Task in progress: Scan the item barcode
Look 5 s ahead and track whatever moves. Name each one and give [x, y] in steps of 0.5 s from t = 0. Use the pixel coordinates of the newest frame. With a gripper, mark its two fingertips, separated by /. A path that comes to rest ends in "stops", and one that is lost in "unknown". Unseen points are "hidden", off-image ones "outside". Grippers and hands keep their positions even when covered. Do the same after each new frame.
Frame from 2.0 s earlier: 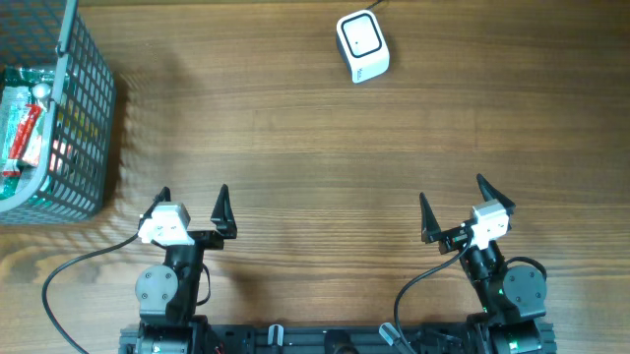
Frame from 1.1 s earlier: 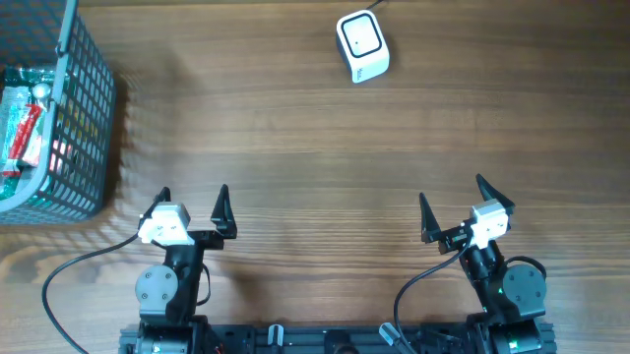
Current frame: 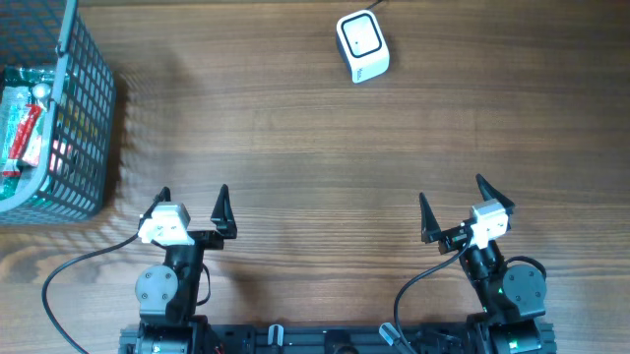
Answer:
robot's left gripper: [170, 188]/[221, 187] [170, 188]/[221, 187] [170, 188]/[221, 187] [169, 188]/[219, 186] [91, 182]/[163, 180] [52, 33]/[135, 16] outside outside/[20, 63] [25, 116]/[63, 89] [48, 107]/[57, 101] outside

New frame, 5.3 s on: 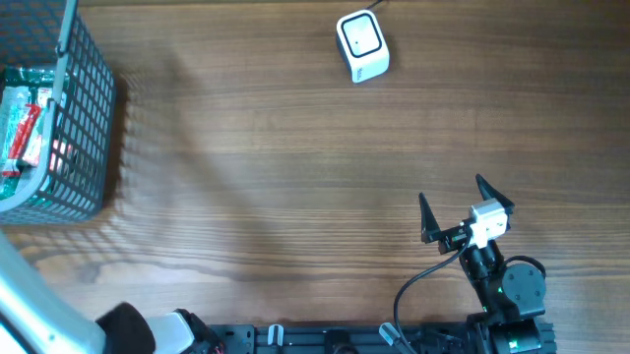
small yellow bottle with silver cap: hidden [139, 33] [306, 99] [366, 133] [388, 142] [382, 146] stops
robot's left gripper: outside [137, 13]/[150, 9] [302, 82]/[314, 82] [373, 109]/[384, 113] [382, 135]/[393, 138] [367, 131]/[410, 142] [359, 69]/[413, 79] [145, 39]/[204, 18] outside/[15, 74] outside/[4, 114] [5, 169]/[32, 122]

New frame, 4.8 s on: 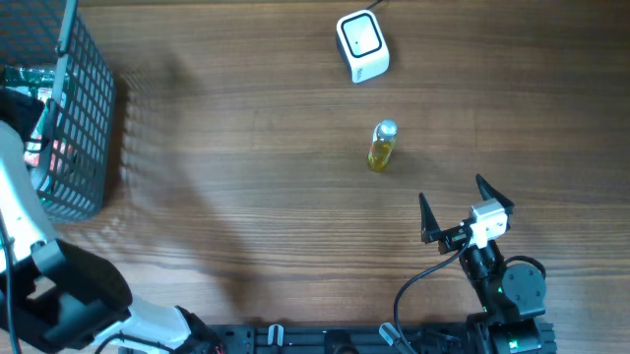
pink tissue pack: [46, 151] [46, 151] [46, 151] hidden hidden hidden [93, 25] hidden hidden hidden hidden
small jar with green lid: hidden hidden hidden hidden hidden hidden [138, 43] [250, 103] [300, 129] [322, 142] [320, 148]
robot's left gripper: outside/[20, 119] [20, 170]/[48, 126] [39, 180]/[68, 139] [52, 183]/[76, 150] [55, 175]/[70, 153] outside [44, 34]/[67, 13] [235, 90]/[261, 89] [314, 117]/[337, 129] [315, 126]/[337, 135] [302, 129]/[344, 146]

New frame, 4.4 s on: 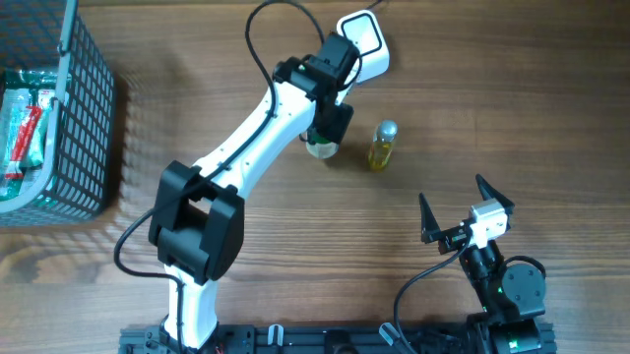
small jar with green lid: [322, 141] [321, 146] [319, 152] stops
robot's left gripper: [316, 120]/[339, 130] [303, 128]/[344, 145] [286, 95]/[335, 102] [121, 12]/outside outside outside/[25, 116] [6, 142]/[54, 135] [11, 134]/[61, 131] [17, 141]/[66, 139] [35, 142]/[49, 141] [21, 130]/[29, 129]

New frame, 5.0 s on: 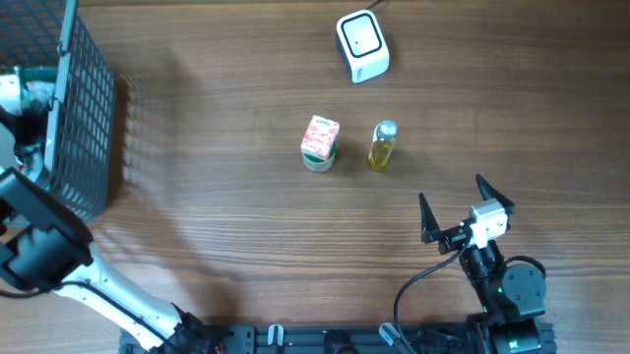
large green and white packet: [27, 128] [59, 97] [91, 67] [214, 139] [221, 153] [221, 158] [227, 158] [219, 160] stops
red coffee stick sachet: hidden hidden hidden [211, 142] [220, 155] [220, 159] [228, 157] [219, 155] [222, 158] [262, 172] [264, 172]
small mint-green wipes pack: [25, 130] hidden hidden [214, 139] [222, 152] [222, 156] [229, 156] [222, 159] stops
robot's left gripper: [21, 130]/[29, 129] outside [86, 45]/[92, 45] [209, 133]/[212, 133] [216, 149]/[222, 148] [216, 155]/[225, 154] [224, 153]/[238, 152] [225, 151]/[235, 151] [215, 149]/[261, 150] [220, 151]/[266, 151] [170, 155]/[214, 139]

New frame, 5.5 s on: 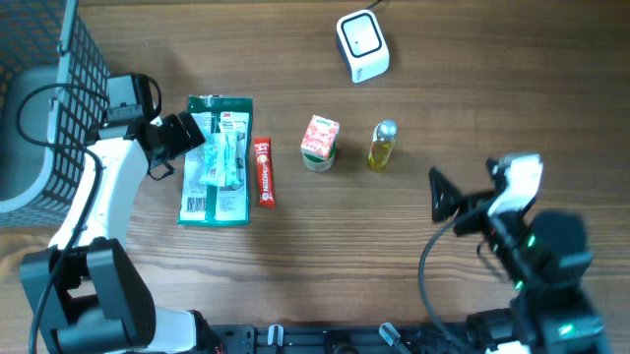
robot's right gripper: [433, 169]/[485, 159] [407, 128]/[449, 131] [368, 135]/[416, 141] [368, 135]/[404, 140] [377, 145]/[401, 144] [365, 137]/[414, 131] [370, 141]/[407, 138] [363, 134]/[409, 132] [370, 133]/[405, 132] [372, 132]/[402, 132] [374, 136]/[399, 137]

